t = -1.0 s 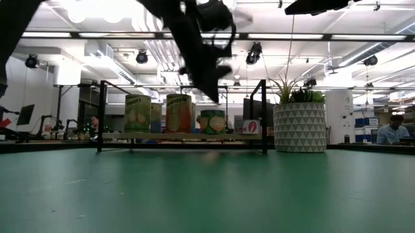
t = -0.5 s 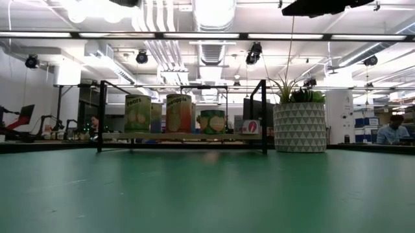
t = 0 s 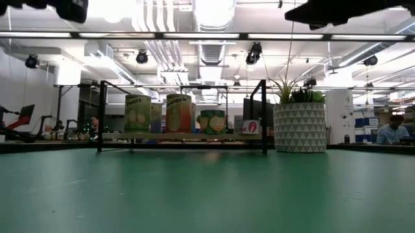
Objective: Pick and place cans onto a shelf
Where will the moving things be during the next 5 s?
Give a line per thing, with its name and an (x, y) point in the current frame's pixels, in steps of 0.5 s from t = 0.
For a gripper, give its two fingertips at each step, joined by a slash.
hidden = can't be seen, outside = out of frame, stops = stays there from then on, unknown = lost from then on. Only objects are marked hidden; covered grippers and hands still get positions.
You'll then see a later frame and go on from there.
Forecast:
robot's left gripper: outside outside (106, 19)/(106, 19) (112, 41)/(112, 41) (105, 54)/(105, 54) (101, 53)/(101, 53) (104, 64)/(104, 64) stops
robot's right gripper: (284, 14)/(284, 14) (301, 24)/(301, 24) (319, 24)/(319, 24) (330, 27)/(330, 27) (332, 41)/(332, 41) (328, 54)/(328, 54) (328, 74)/(328, 74) stops

